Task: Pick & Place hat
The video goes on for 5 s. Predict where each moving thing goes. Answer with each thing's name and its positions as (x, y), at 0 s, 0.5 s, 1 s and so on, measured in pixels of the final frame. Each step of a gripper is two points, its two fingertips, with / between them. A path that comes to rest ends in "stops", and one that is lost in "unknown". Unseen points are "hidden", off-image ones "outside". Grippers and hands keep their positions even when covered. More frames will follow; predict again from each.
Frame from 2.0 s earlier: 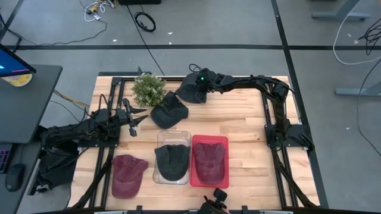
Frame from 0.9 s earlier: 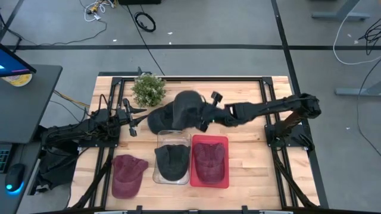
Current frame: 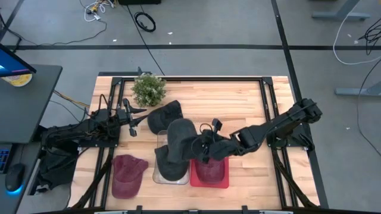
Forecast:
black cap: (182, 140) (171, 156) (171, 160) (172, 163) (174, 165) (172, 166) (173, 165) (175, 165) (177, 165) stops
robot's right gripper: (194, 137)/(194, 137) (182, 149)/(182, 149) (179, 150)/(179, 150) (184, 148)/(184, 148) (183, 151)/(183, 149) (178, 153)/(179, 146) (167, 168)/(167, 161) (170, 176)/(171, 170) (171, 176)/(171, 170) (173, 179)/(172, 172) (174, 170)/(174, 163)

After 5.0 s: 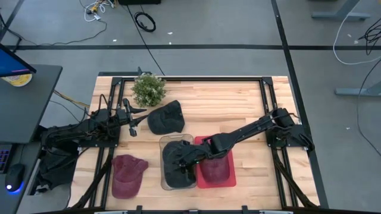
robot's left gripper: (147, 110)/(148, 115) (147, 110)/(148, 115) (147, 110)/(148, 115) (147, 110)/(148, 115) (146, 110)/(147, 115) (146, 109)/(146, 114) (119, 123)/(114, 129) (113, 137)/(108, 143) (120, 164)/(115, 170) (151, 171)/(147, 177) (155, 169)/(154, 176)
robot's right gripper: (174, 170)/(174, 163) (180, 154)/(179, 146) (198, 141)/(197, 133) (222, 125)/(221, 117) (228, 123)/(227, 114) stops

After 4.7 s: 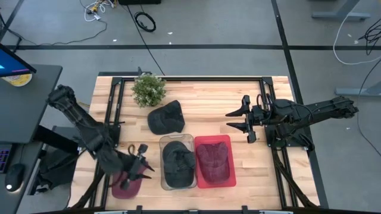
maroon cap: (128, 176) (128, 176) (128, 176) (128, 176) (128, 175) (129, 170) (136, 160) (163, 138) (178, 139) (182, 142) (182, 144)
robot's left gripper: (155, 171)/(152, 178) (141, 169)/(142, 174) (133, 177)/(135, 182) (131, 178)/(133, 183) (132, 180)/(132, 181) (132, 179)/(132, 179) (140, 168)/(140, 168) (161, 146)/(161, 146) (175, 150)/(175, 150) (178, 153)/(178, 153) (179, 154)/(179, 154)
robot's right gripper: (226, 123)/(225, 115) (225, 123)/(224, 116) (219, 127)/(218, 120) (217, 128)/(216, 121) (217, 128)/(216, 121) (217, 128)/(216, 121) (214, 130)/(214, 123) (213, 143)/(211, 135) (197, 159)/(195, 150) (180, 159)/(179, 151) (182, 157)/(181, 149)

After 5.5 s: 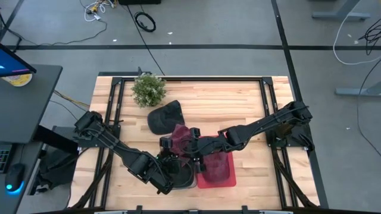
maroon cap: (182, 146) (185, 150) (194, 157) (210, 164) (214, 165) (214, 161) (211, 156) stops
robot's left gripper: (179, 153)/(179, 153) (181, 157)/(181, 159) (178, 160)/(178, 168) stops
robot's right gripper: (183, 157)/(182, 152) (185, 156)/(185, 156) (199, 161)/(199, 161) (226, 173)/(226, 173) (225, 163)/(225, 163) (223, 160)/(223, 160) (218, 155)/(216, 153) (218, 157)/(215, 152) (215, 156)/(213, 150) (220, 151)/(220, 146) (220, 153)/(220, 150)

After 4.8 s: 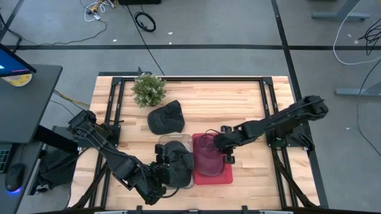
robot's left gripper: (177, 160)/(177, 167) (177, 160)/(177, 167) (177, 158)/(177, 166) (167, 135)/(170, 142) (163, 124)/(167, 130) (185, 130)/(188, 137) (209, 164)/(207, 172) (212, 153)/(209, 160) (188, 127)/(187, 134) (167, 114)/(168, 120) (159, 111)/(162, 115)
robot's right gripper: (220, 151)/(220, 148) (222, 152)/(221, 150) (220, 149)/(219, 146) (216, 140)/(216, 138) (226, 138)/(225, 135) (237, 135)/(236, 132) (246, 134)/(244, 131) (240, 139)/(239, 136) (236, 144)/(235, 141) stops

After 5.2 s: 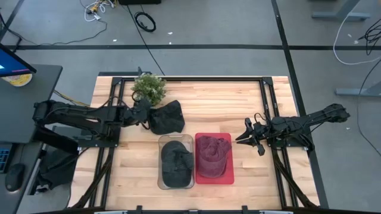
black cap: (166, 118) (166, 118) (166, 118) (167, 118) (172, 119) (181, 119) (185, 127) (184, 145) (179, 156) (175, 165) (178, 166)
robot's left gripper: (158, 110)/(162, 114) (159, 116)/(163, 119) (161, 114)/(165, 117) (160, 115)/(164, 117) (169, 117)/(169, 117) (179, 118)/(180, 118) (183, 126)/(183, 127) (178, 151)/(178, 151) (172, 161)/(172, 162) (175, 162)/(175, 162) (180, 162)/(179, 163)

